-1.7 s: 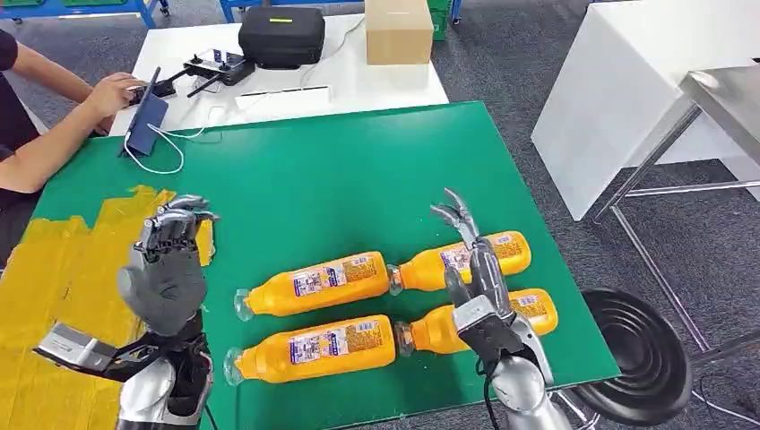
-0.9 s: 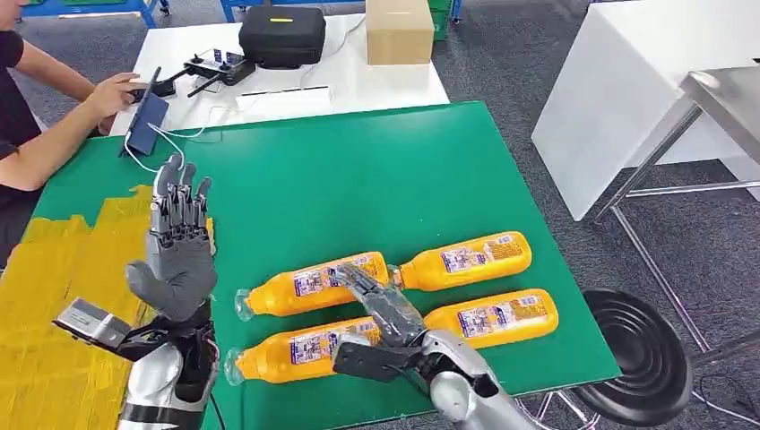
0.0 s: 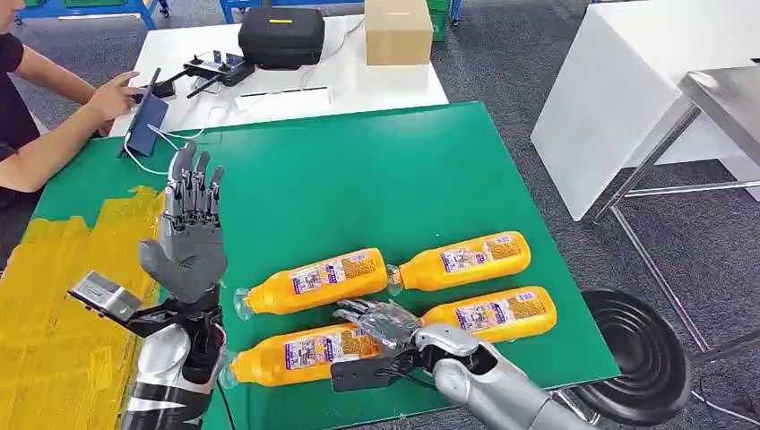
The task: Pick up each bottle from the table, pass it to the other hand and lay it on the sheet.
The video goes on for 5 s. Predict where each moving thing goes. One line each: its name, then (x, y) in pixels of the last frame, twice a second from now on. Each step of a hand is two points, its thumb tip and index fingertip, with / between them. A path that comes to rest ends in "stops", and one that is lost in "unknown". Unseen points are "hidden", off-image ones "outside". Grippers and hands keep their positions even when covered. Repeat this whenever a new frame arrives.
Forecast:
orange detergent bottle: (309, 354) (311, 349) (313, 335) (297, 331) (297, 303) (297, 275) (297, 252) (262, 254) (249, 273) (258, 272) (249, 260)
left robot hand: (145, 245)/(178, 150) (147, 232)/(177, 143) (2, 242)/(0, 196) (0, 247)/(0, 200) (75, 264)/(69, 208) (151, 281)/(138, 216) (214, 293)/(194, 222) (219, 288)/(213, 211) (233, 283)/(228, 205) (257, 276)/(245, 214) (267, 263)/(242, 203)
right robot hand: (346, 369)/(334, 312) (346, 363)/(337, 317) (353, 361)/(348, 311) (350, 373)/(340, 309) (346, 352)/(341, 284) (343, 331)/(343, 259) (338, 314)/(344, 239) (302, 320)/(307, 248) (278, 344)/(290, 273) (281, 344)/(298, 274) (293, 334)/(309, 264)

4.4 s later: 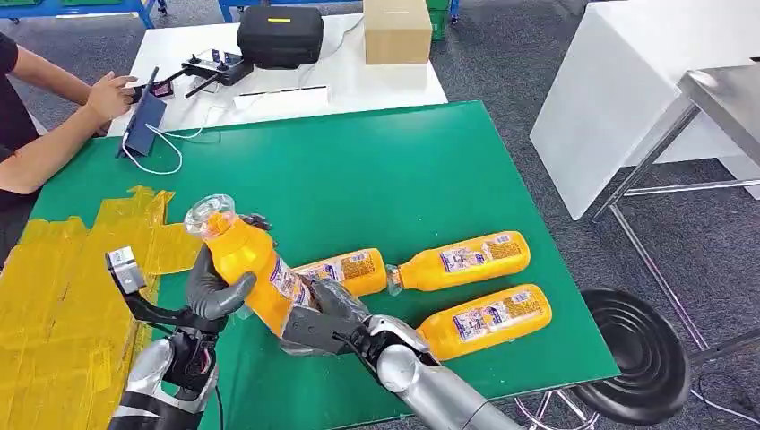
orange detergent bottle: (257, 272) (264, 270) (192, 222) (195, 230) (197, 237) (197, 245) (176, 261) (176, 261) (181, 262) (185, 263) (141, 244)
orange detergent bottle: (313, 283) (313, 283) (313, 283) (313, 283) (313, 283) (313, 283) (313, 283) (311, 283) (322, 281) (334, 278) (327, 259)
orange detergent bottle: (462, 263) (462, 263) (462, 263) (462, 263) (462, 263) (462, 263) (462, 263) (462, 263) (473, 261) (484, 259) (486, 259)
left robot hand: (252, 277)/(242, 215) (278, 274)/(258, 211) (222, 217)/(178, 170) (229, 227)/(198, 180) (236, 236)/(218, 191) (240, 245)/(233, 201) (226, 264)/(226, 223) (226, 265)/(227, 216) (226, 233)/(214, 188) (226, 201)/(202, 160) (215, 213)/(191, 163)
right robot hand: (280, 344)/(297, 274) (285, 341)/(302, 273) (327, 304)/(336, 229) (345, 302)/(345, 231) (364, 300)/(355, 234) (376, 299)/(360, 236) (337, 314)/(311, 252) (335, 328)/(304, 267) (343, 319)/(325, 263) (351, 311)/(346, 259) (343, 295)/(346, 241)
human hand on the left: (124, 88)/(137, 78) (125, 88)/(138, 80) (127, 89)/(141, 83) (127, 90)/(141, 84) (126, 90)/(140, 86) (126, 90)/(140, 87) (129, 68)/(147, 78) (124, 78)/(141, 68) (101, 143)/(106, 143) (78, 207)/(71, 219) (60, 207)/(67, 227)

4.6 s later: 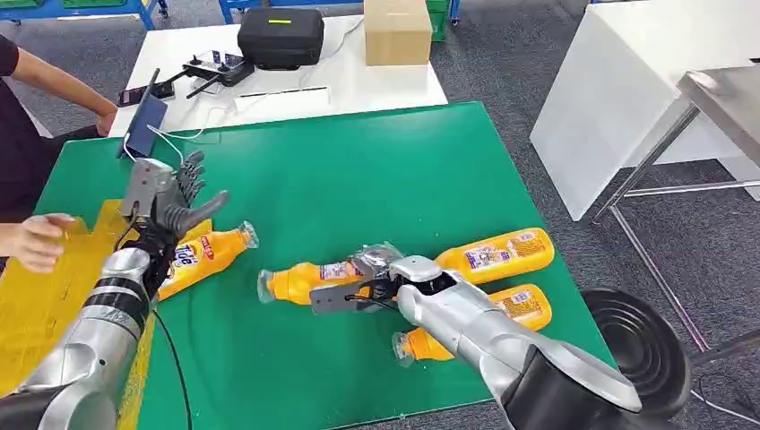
orange detergent bottle: (186, 264) (130, 240) (74, 215) (49, 183) (150, 119) (185, 104) stops
orange detergent bottle: (336, 278) (324, 254) (312, 230) (291, 216) (235, 243) (226, 250) (228, 247) (224, 238) (188, 259) (152, 279) (123, 296)
left robot hand: (226, 195)/(200, 154) (213, 217)/(189, 165) (200, 240)/(178, 175) (196, 259)/(176, 182) (225, 265)/(208, 178) (235, 270)/(230, 190) (245, 265)/(227, 210) (258, 250)/(217, 209) (229, 268)/(201, 222) (201, 285)/(185, 235) (177, 298)/(172, 244)
right robot hand: (353, 309)/(350, 258) (341, 292)/(344, 237) (329, 275)/(338, 216) (310, 267)/(322, 204) (261, 298)/(264, 229) (253, 307)/(256, 236) (256, 308)/(259, 237) (278, 308)/(278, 236) (346, 318)/(341, 248) (415, 328)/(405, 259) (475, 337)/(462, 271)
human hand on the left: (74, 220)/(64, 234) (57, 204)/(68, 226) (40, 188)/(71, 217) (43, 165)/(88, 196) (128, 111)/(159, 123) (150, 91)/(181, 98) (118, 73)/(132, 78) (128, 78)/(144, 81) (126, 81)/(142, 85) (125, 83)/(139, 89) (116, 80)/(127, 84)

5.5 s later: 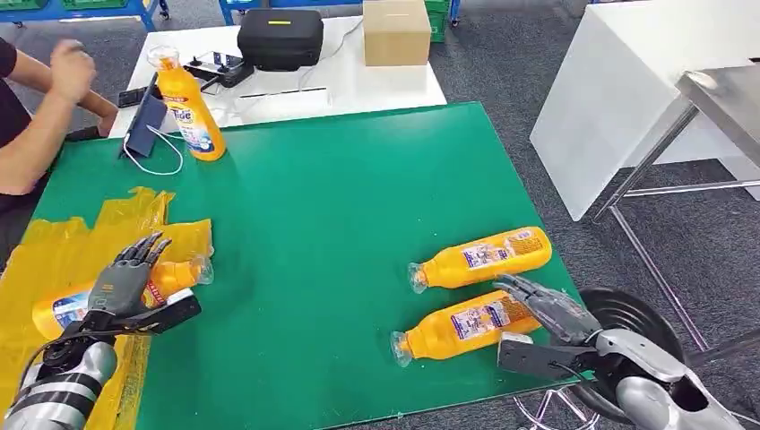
orange detergent bottle: (120, 296) (125, 292) (129, 289) (132, 288) (126, 296) (120, 304) (38, 246) (73, 186) (152, 151) (176, 128) (176, 121)
orange detergent bottle: (474, 323) (475, 327) (476, 331) (470, 329) (439, 303) (408, 278) (348, 237) (298, 219) (252, 249) (242, 257) (240, 257)
orange detergent bottle: (483, 259) (481, 253) (479, 246) stops
left robot hand: (170, 296)/(170, 240) (178, 292)/(177, 236) (186, 287)/(185, 232) (188, 282)/(187, 226) (167, 274)/(163, 207) (146, 265)/(140, 189) (208, 277)/(185, 186) (251, 294)/(222, 200) (261, 286)/(236, 183) (263, 280)/(248, 190) (263, 279)/(246, 208)
right robot hand: (502, 340)/(494, 284) (500, 347)/(489, 290) (497, 354)/(485, 296) (488, 356)/(475, 296) (452, 337)/(444, 271) (417, 317)/(412, 246) (362, 286)/(365, 213) (320, 273)/(324, 200) (278, 308)/(278, 234) (270, 318)/(270, 245) (271, 318)/(271, 246)
human hand on the left: (78, 53)/(81, 44) outside outside outside outside (89, 289)/(81, 322) (37, 233)/(55, 271) (83, 193)/(112, 221) (148, 162)/(178, 178) (164, 138)/(192, 151) (131, 103)/(129, 108)

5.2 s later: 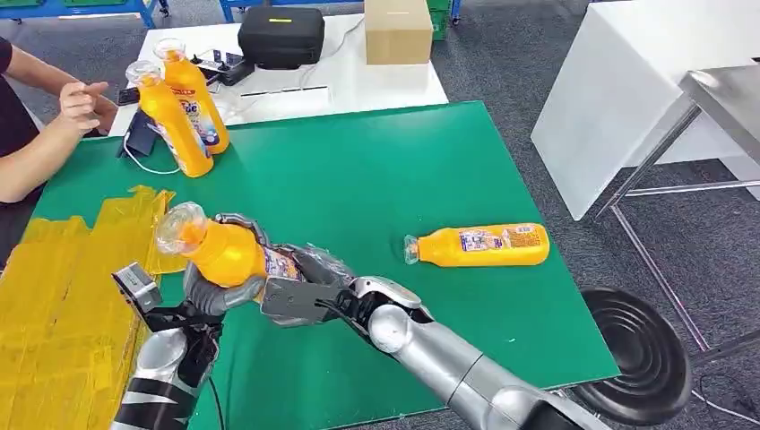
orange detergent bottle: (240, 257) (209, 272) (178, 287) (165, 291) (166, 288) (169, 278) (173, 267) (173, 265) (178, 261) (175, 266) (150, 264)
orange detergent bottle: (480, 246) (480, 246) (480, 246) (479, 246) (477, 245) (476, 245) (476, 245) (477, 251) (474, 269) (444, 245) (393, 227)
left robot hand: (262, 279)/(241, 216) (242, 289)/(227, 233) (222, 299)/(213, 249) (214, 300)/(210, 253) (214, 295)/(213, 248) (211, 290)/(214, 242) (206, 285)/(212, 237) (205, 281)/(213, 234) (208, 266)/(215, 226) (177, 236)/(202, 197) (161, 236)/(192, 186)
right robot hand: (271, 318)/(272, 246) (349, 307)/(351, 234) (428, 297)/(429, 221) (467, 294)/(469, 219) (480, 297)/(482, 224) (493, 284)/(497, 217) (502, 268)/(506, 208) (502, 282)/(490, 225) (511, 302)/(486, 247) (473, 284)/(469, 231) (423, 272)/(426, 215)
human hand on the left: (107, 86)/(86, 86) (65, 56)/(51, 51) (24, 26)/(16, 16) (9, 21)/(3, 8) (13, 31)/(5, 17) (10, 36)/(3, 20) (23, 55)/(16, 45) (106, 144)/(84, 159) (146, 197)/(101, 222) (135, 206)/(82, 236) (112, 219)/(73, 248)

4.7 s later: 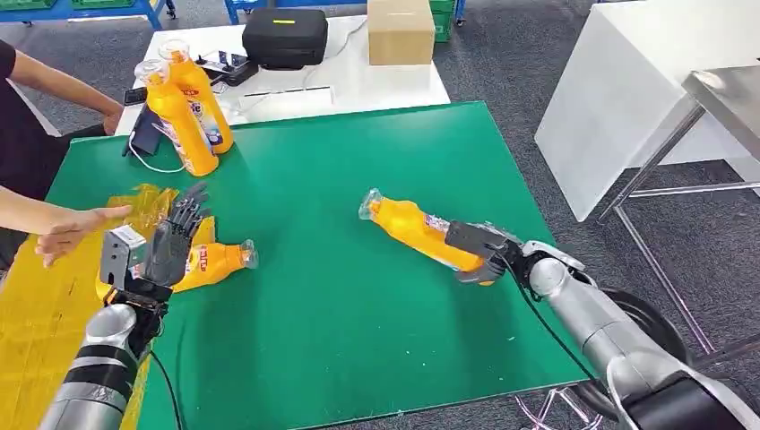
orange detergent bottle: (173, 268) (135, 262) (92, 253) (49, 234) (89, 200) (130, 165) (163, 138) stops
orange detergent bottle: (432, 235) (366, 221) (293, 216) (212, 242) (214, 245) (217, 249) (216, 250) (202, 241) (167, 274) (141, 297) (139, 292)
left robot hand: (165, 225)/(197, 185) (158, 243)/(189, 187) (164, 260)/(187, 187) (213, 272)/(208, 187) (226, 279)/(216, 198) (240, 286)/(223, 209) (249, 285)/(222, 215) (238, 257)/(187, 206) (198, 290)/(170, 241) (167, 315)/(162, 264) (164, 310)/(163, 257)
right robot hand: (458, 277)/(462, 225) (399, 268)/(402, 209) (336, 267)/(336, 201) (274, 292)/(265, 219) (269, 297)/(261, 222) (264, 301)/(256, 226) (265, 298)/(259, 223) (293, 265)/(292, 198) (362, 237)/(346, 173) (411, 223)/(384, 160) (413, 226)/(387, 164)
human hand on the left: (131, 210)/(75, 241) (99, 224)/(71, 253) (69, 233)/(63, 258) (53, 215)/(41, 230) (68, 179)/(55, 178) (83, 144)/(69, 126) (96, 116)/(85, 90) (100, 119)/(107, 120) (100, 121)/(110, 127) stops

